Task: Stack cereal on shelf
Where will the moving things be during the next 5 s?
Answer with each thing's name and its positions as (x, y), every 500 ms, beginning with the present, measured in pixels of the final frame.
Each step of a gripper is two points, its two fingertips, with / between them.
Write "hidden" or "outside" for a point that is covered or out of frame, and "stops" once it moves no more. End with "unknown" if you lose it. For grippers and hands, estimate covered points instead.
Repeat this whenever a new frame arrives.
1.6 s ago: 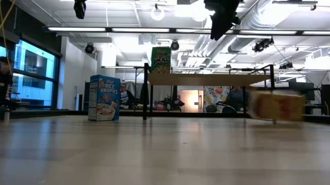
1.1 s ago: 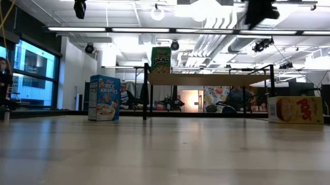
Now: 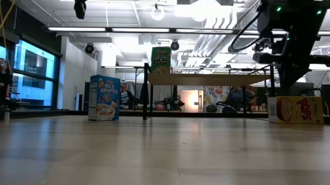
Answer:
yellow Pops cereal box: (296, 110) (268, 110) (241, 109) (224, 109) (224, 109) (224, 109) (217, 103) (206, 95) (196, 97) stops
robot's left gripper: outside outside outside (130, 7)/(130, 7) (181, 52)/(181, 52) (196, 85)/(196, 85) (194, 95)/(194, 95) (177, 108)/(177, 108) (154, 115)/(154, 115) (134, 58)/(134, 58) outside
robot's right gripper: (281, 91)/(281, 91) (271, 98)/(271, 98) (230, 94)/(230, 94) (211, 55)/(211, 55) (267, 80)/(267, 80) (256, 98)/(256, 98) (242, 89)/(242, 89) (219, 64)/(219, 64) (207, 50)/(207, 50) (184, 6)/(187, 16) (185, 20)/(183, 36)

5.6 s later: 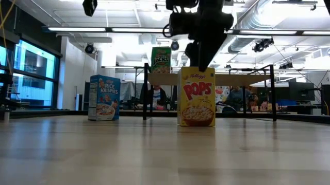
yellow Pops cereal box: (196, 97) (196, 96) (196, 55) (195, 34) (193, 44) (191, 54) (190, 56) (188, 58) (187, 60) stops
robot's right gripper: (201, 72)/(194, 79) (198, 83)/(194, 87) (210, 53)/(209, 57) (191, 5)/(193, 6) (190, 40)/(192, 40) (191, 47)/(191, 47) (189, 51)/(189, 52) (188, 51)/(188, 52) (188, 52)/(189, 51) (190, 50)/(190, 49) (195, 32)/(197, 34)

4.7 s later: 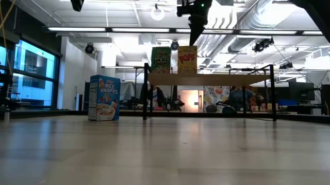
robot's right gripper: (191, 45)/(192, 44) (195, 19)/(199, 26) (211, 19)/(213, 28) (245, 11)/(245, 25) outside/(265, 22) outside outside outside outside outside outside

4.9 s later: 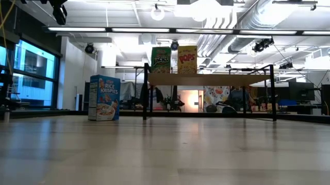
green Apple Jacks cereal box: hidden hidden (186, 51) (183, 52) (180, 52) (181, 52) (180, 53) (175, 55) (169, 56) stops
robot's right gripper: outside (175, 4)/(178, 8) (184, 43)/(188, 46) (180, 43)/(184, 45) (178, 42)/(181, 45) (178, 42)/(182, 45) (178, 43)/(184, 46) (167, 37)/(174, 42) (176, 25)/(182, 30) (176, 35)/(177, 36) (176, 55)/(176, 55)

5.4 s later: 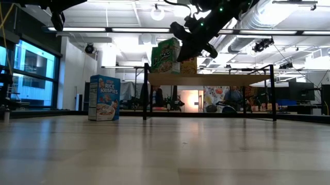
green Apple Jacks cereal box: (169, 56) (166, 57) (166, 57) (166, 57) (166, 57) (167, 57) (167, 57) (165, 57) (163, 57) stops
robot's left gripper: outside outside (88, 0)/(88, 0) (88, 1)/(88, 1) (88, 1)/(88, 1) (88, 1)/(88, 1) (88, 1)/(88, 1) (88, 1)/(88, 1) (88, 1)/(88, 1) (88, 0)/(88, 0) (93, 9)/(94, 4)
robot's right gripper: (178, 60)/(178, 60) (177, 58)/(177, 58) (178, 59)/(178, 59) (174, 57)/(174, 57) (174, 57)/(174, 57) (181, 63)/(181, 63) (178, 56)/(178, 56) (174, 55)/(174, 55) (175, 56)/(175, 56) (188, 28)/(188, 28) (193, 26)/(193, 26)

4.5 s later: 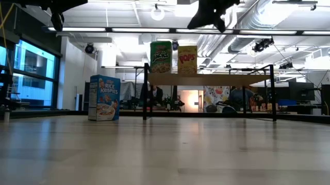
blue Rice Krispies cereal box: (104, 98) (104, 98) (104, 98) (104, 98) (104, 98) (104, 98) (108, 90) (132, 37) (164, 8) (186, 4) (195, 2)
robot's left gripper: (88, 0)/(88, 0) (93, 9)/(94, 4) (98, 38)/(103, 25) (101, 60)/(112, 54) (100, 80)/(112, 77) (100, 90)/(111, 89) (102, 89)/(108, 88) (124, 30)/(128, 22) (162, 1)/outside outside outside
robot's right gripper: (188, 28)/(188, 28) (193, 26)/(193, 26) (211, 8)/(211, 8) (216, 13)/(216, 13) (217, 13)/(217, 13) (217, 13)/(217, 13) (215, 11)/(215, 11) outside outside outside/(190, 10) outside/(194, 11)

